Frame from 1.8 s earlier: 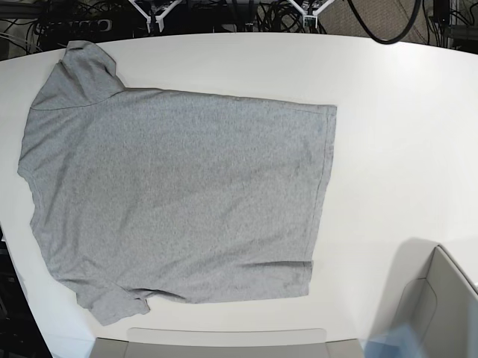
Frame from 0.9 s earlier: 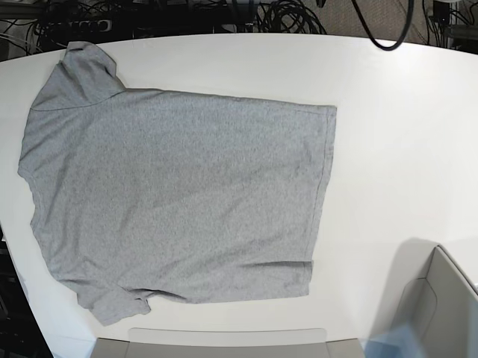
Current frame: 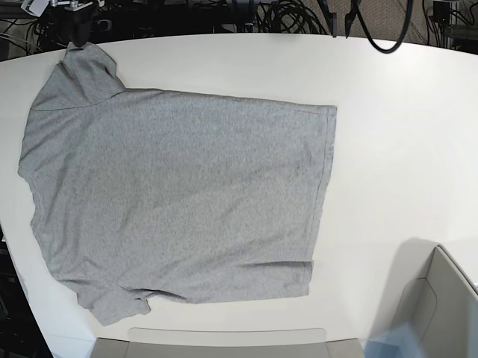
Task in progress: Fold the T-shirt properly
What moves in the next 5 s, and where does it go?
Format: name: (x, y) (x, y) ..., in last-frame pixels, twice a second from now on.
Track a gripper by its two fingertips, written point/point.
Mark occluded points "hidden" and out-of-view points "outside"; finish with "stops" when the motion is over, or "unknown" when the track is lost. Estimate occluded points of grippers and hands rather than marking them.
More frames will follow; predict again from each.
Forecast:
grey T-shirt: (169, 189) (169, 189) (169, 189) (169, 189) (169, 189) (169, 189) (169, 189) (169, 189) (168, 190) (168, 190) (174, 175)
robot's left gripper: (342, 26)/(330, 24) (340, 30)/(329, 28) (339, 29)/(328, 28) (339, 29)/(328, 28) (339, 29)/(328, 28) (338, 31)/(327, 30) (318, 77)/(301, 77) (344, 103)/(332, 110) (319, 102)/(307, 108) (307, 109)/(301, 111) (332, 96)/(332, 96)
robot's right gripper: (77, 45)/(65, 41) (52, 76)/(44, 68) (49, 86)/(39, 79) (49, 75)/(37, 68) (57, 78)/(47, 71) (75, 75)/(63, 67) (74, 76)/(61, 69) (70, 76)/(57, 69) (70, 76)/(57, 69) (71, 78)/(61, 74) (63, 64)/(62, 63)

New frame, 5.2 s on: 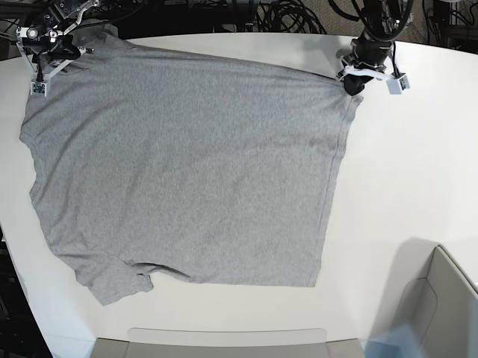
grey T-shirt: (178, 166) (182, 169) (184, 182) (186, 195) (187, 201) (187, 205) (187, 207) (187, 207) (187, 207) (190, 194) (195, 177)
robot's left gripper: (343, 88)/(343, 89) (359, 92)/(359, 93) (358, 130)/(357, 130) (363, 155)/(363, 155) (346, 176)/(346, 177) (341, 191)/(340, 191) (340, 200)/(340, 200) (351, 208)/(340, 213) (301, 176)/(301, 176) (312, 158)/(312, 158) (333, 116)/(333, 116)
robot's right gripper: (58, 58)/(57, 58) (47, 74)/(45, 74) (32, 98)/(31, 97) (47, 146)/(46, 146) (50, 172)/(49, 172) (62, 190)/(60, 190) (60, 198)/(59, 198) (55, 206)/(36, 206) (68, 178)/(65, 178) (85, 154)/(84, 154) (91, 135)/(90, 135)

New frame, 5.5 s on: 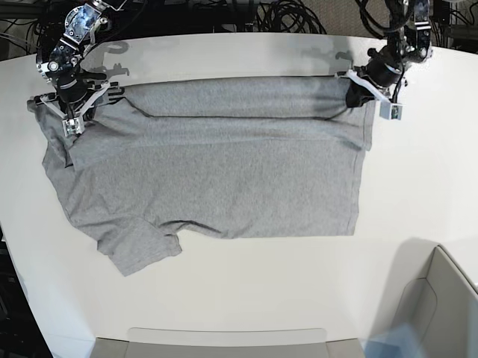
grey T-shirt: (199, 161) (200, 154) (200, 152) (200, 151) (200, 150) (191, 144) stops
robot's left gripper: (342, 79)/(342, 79) (353, 68)/(353, 68) (350, 99)/(350, 99) (338, 122)/(338, 122) (338, 120)/(337, 120) (338, 127)/(338, 127) (338, 126)/(337, 126) (335, 126)/(334, 126) (332, 126)/(331, 126) (333, 128)/(332, 127) (348, 198)/(334, 197)
robot's right gripper: (84, 113)/(83, 113) (67, 122)/(66, 122) (53, 174)/(43, 174) (77, 202)/(68, 202) (78, 166)/(70, 167) (63, 189)/(45, 192) (89, 223)/(70, 226) (79, 223)/(61, 220) (83, 214)/(65, 211) (132, 220)/(113, 221) (124, 217)/(105, 218)

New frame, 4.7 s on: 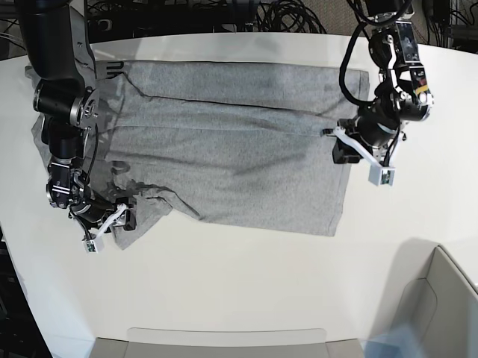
grey T-shirt: (193, 142) (193, 142) (193, 142) (193, 141) (195, 140) (197, 140) (200, 139) (200, 126) (200, 117) stops
robot's left gripper: (339, 147)/(329, 145) (353, 217)/(338, 217) (342, 223)/(329, 222) (313, 218)/(304, 216) (313, 216)/(312, 216) (334, 230)/(333, 230) (350, 195)/(349, 194) (347, 166)/(345, 166) (355, 138)/(354, 137) (354, 117)/(352, 116) (359, 118)/(344, 109)
robot's right gripper: (129, 219)/(111, 220) (124, 217)/(105, 218) (124, 217)/(105, 218) (122, 218)/(107, 219) (113, 224)/(112, 224) (107, 257)/(106, 258) (93, 231)/(92, 232) (61, 195)/(59, 196) (62, 163)/(61, 164) (63, 132)/(62, 133) (70, 121)/(54, 126)

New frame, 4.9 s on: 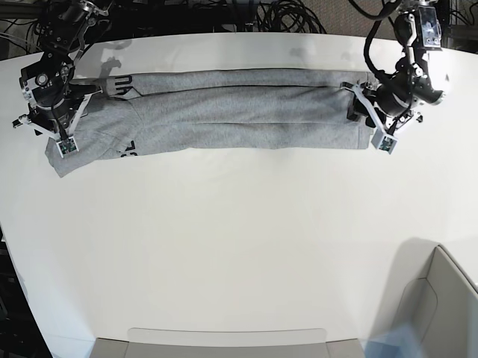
grey T-shirt: (200, 114) (200, 114) (201, 116) (202, 117) (211, 117) (235, 116) (227, 116) (210, 116) (200, 116) stops
robot's left gripper: (358, 118)/(344, 109) (376, 119)/(359, 112) (365, 109)/(351, 101) (357, 105)/(350, 101) (377, 105)/(376, 105) (404, 108)/(402, 108) (379, 110)/(377, 110) (284, 105)/(283, 104) (236, 114)/(234, 113) (241, 115)/(228, 107) (243, 128)/(235, 123)
robot's right gripper: (70, 121)/(54, 126) (71, 121)/(55, 126) (71, 122)/(55, 127) (71, 122)/(55, 127) (70, 122)/(54, 127) (70, 122)/(54, 127) (74, 123)/(58, 128) (74, 123)/(58, 128) (74, 123)/(58, 128) (74, 125)/(58, 130) (62, 135)/(46, 137)

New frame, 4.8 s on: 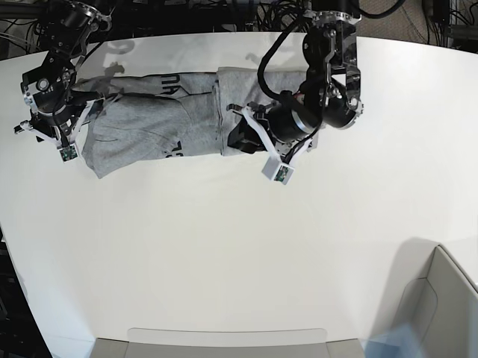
grey T-shirt: (197, 116) (197, 116) (197, 116) (196, 115) (195, 114) (195, 114) (199, 114) (213, 114) (196, 119) (145, 134) (162, 133)
robot's left gripper: (236, 138)/(227, 132) (249, 122)/(240, 117) (251, 115)/(243, 111) (251, 110)/(243, 106) (253, 110)/(245, 106) (254, 110)/(246, 106) (254, 110)/(246, 106) (253, 111)/(246, 106) (254, 118)/(246, 113) (264, 112)/(256, 107) (312, 99)/(304, 95)
robot's right gripper: (72, 128)/(56, 132) (38, 112)/(23, 112) (66, 114)/(52, 113) (95, 153)/(82, 153) (103, 126)/(91, 125) (93, 127)/(82, 126) (95, 121)/(84, 119) (144, 129)/(135, 130) (108, 136)/(106, 136) (44, 170)/(42, 170) (132, 183)/(129, 183)

